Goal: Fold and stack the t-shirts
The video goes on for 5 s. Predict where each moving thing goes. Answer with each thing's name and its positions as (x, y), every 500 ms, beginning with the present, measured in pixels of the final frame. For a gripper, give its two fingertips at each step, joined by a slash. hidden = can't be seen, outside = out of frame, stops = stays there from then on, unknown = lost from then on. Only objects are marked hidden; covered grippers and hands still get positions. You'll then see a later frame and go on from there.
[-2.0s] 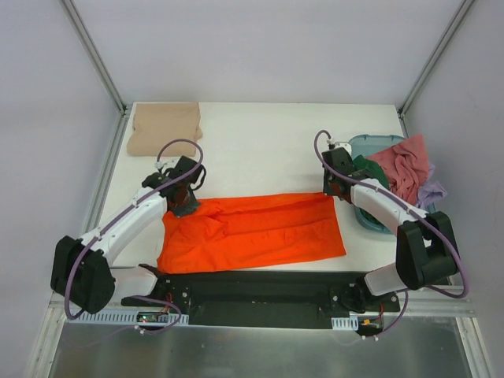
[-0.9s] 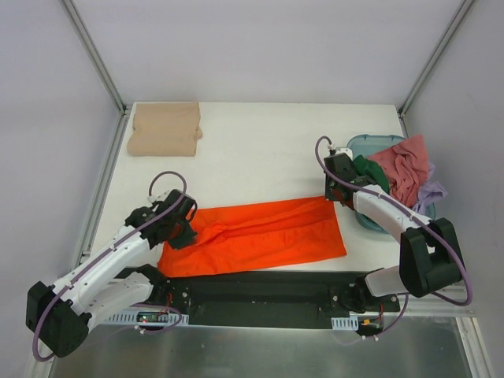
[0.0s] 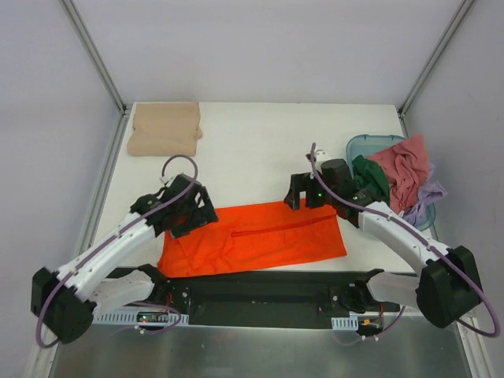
orange t-shirt: (252, 236) (251, 237) (252, 230) (271, 204) (275, 193) stops
robot's left gripper: (190, 231)/(216, 219) (176, 237)/(198, 221) (183, 221)/(205, 206) (244, 149)/(262, 136) (274, 129)/(287, 114) (254, 88)/(273, 77) (232, 210)/(254, 205) (239, 256)/(253, 252) (249, 256)/(251, 255) stops
robot's right gripper: (286, 200)/(308, 195) (288, 210)/(311, 210) (302, 206)/(326, 210) (295, 241)/(318, 244) (269, 250)/(290, 247) (286, 232)/(309, 227) (287, 245)/(308, 241) (286, 247)/(298, 245) (290, 251)/(293, 250) (288, 243)/(288, 243) (285, 246)/(290, 245)

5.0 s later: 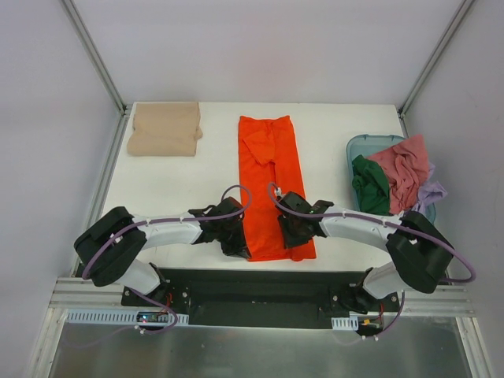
orange t-shirt: (274, 190) (274, 190) (274, 190) (274, 190) (274, 190) (273, 191) (273, 192) (272, 192) (272, 194) (271, 190) (269, 174)
robot's left gripper: (250, 256)/(250, 256) (250, 257)/(251, 257) (250, 257)/(251, 257) (250, 257)/(251, 257) (250, 257)/(251, 257) (248, 259)/(249, 259) (248, 259)/(249, 259) (248, 259)/(249, 259) (247, 261)/(248, 261) (251, 244)/(252, 244) (249, 196)/(249, 196)
robot's right gripper: (286, 246)/(290, 245) (288, 244)/(294, 242) (292, 244)/(294, 243) (291, 242)/(291, 242) (284, 241)/(285, 241) (269, 238)/(292, 231) (302, 251)/(325, 251) (302, 255)/(314, 256) (304, 257)/(305, 257) (299, 244)/(300, 244) (295, 198)/(296, 198)

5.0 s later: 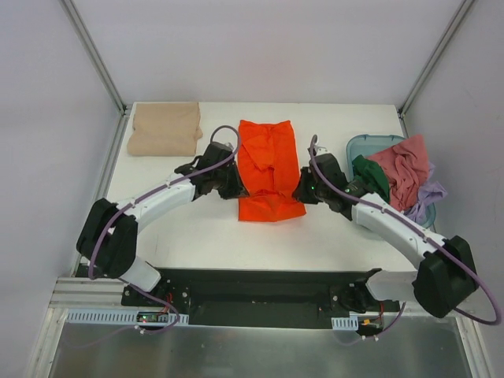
orange t-shirt: (269, 172) (268, 166) (267, 164) (267, 164) (267, 164) (267, 164) (267, 164) (267, 164) (266, 170) (264, 189) (262, 225)
robot's left gripper: (248, 194)/(248, 194) (244, 173)/(244, 173) (242, 171)/(243, 170) (228, 181)/(249, 171) (219, 213)/(239, 204) (231, 207)/(238, 203) (238, 204)/(239, 204) (238, 204)/(239, 204) (237, 206)/(237, 206) (226, 213)/(226, 213) (219, 223)/(220, 223)
robot's right gripper: (294, 194)/(295, 194) (291, 172)/(292, 172) (287, 167)/(289, 168) (277, 169)/(299, 172) (284, 202)/(307, 205) (289, 203)/(311, 210) (290, 204)/(311, 211) (292, 201)/(300, 204) (295, 206)/(295, 206) (291, 224)/(291, 224) (291, 253)/(291, 253)

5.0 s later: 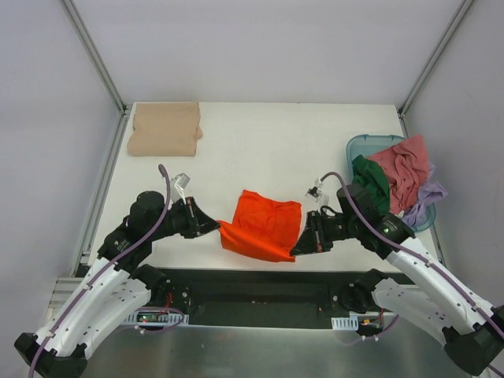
orange t-shirt: (262, 228) (264, 225) (267, 216) (270, 202) (270, 197) (269, 191) (270, 191) (270, 189) (264, 203) (253, 223) (256, 222)
robot's left gripper: (219, 223)/(220, 223) (224, 215)/(225, 215) (232, 198)/(232, 198) (237, 180)/(237, 180) (241, 176)/(242, 176) (233, 175)/(251, 169) (239, 168)/(260, 162) (246, 172)/(266, 166) (233, 195)/(255, 189) (218, 207)/(241, 201) (209, 230)/(230, 223)
robot's right gripper: (291, 253)/(291, 253) (297, 236)/(297, 236) (300, 217)/(300, 217) (303, 197)/(303, 197) (302, 183)/(302, 183) (292, 174)/(305, 177) (280, 173)/(298, 176) (277, 174)/(295, 179) (274, 188)/(290, 194) (289, 199)/(307, 200) (316, 209)/(336, 214)

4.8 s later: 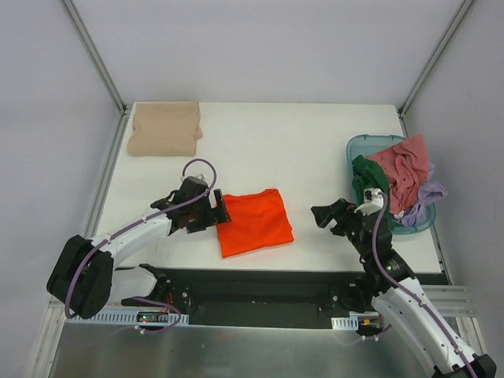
orange t-shirt: (254, 223) (260, 220) (265, 214) (237, 176) (205, 140) (189, 123) (175, 102) (172, 102) (180, 107) (183, 120) (174, 121)
robot's left gripper: (207, 226)/(230, 219) (225, 224)/(239, 220) (239, 212)/(240, 211) (215, 165)/(216, 165) (188, 118)/(189, 119) (176, 101)/(177, 101) (172, 88)/(173, 88) (168, 85)/(169, 85) (174, 87)/(175, 88) (178, 103)/(179, 103) (162, 102)/(163, 102)
robot's right gripper: (313, 207)/(332, 212) (316, 214)/(338, 219) (321, 213)/(343, 219) (324, 214)/(347, 220) (329, 212)/(353, 219) stops

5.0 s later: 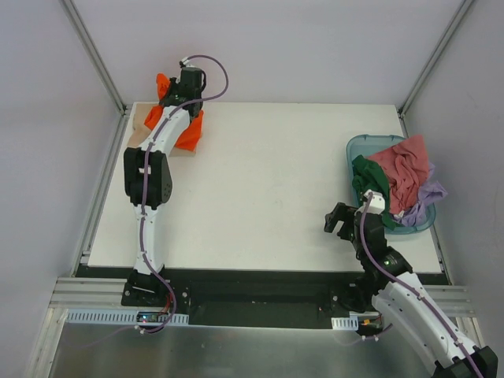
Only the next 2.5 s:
orange t-shirt: (173, 121) (172, 122) (165, 123) (161, 126) stops
robot's left gripper: (162, 102)/(163, 102) (158, 105)/(159, 105) (150, 104)/(152, 105) (142, 95)/(152, 101) (159, 95)/(180, 106) (220, 159)/(244, 164)

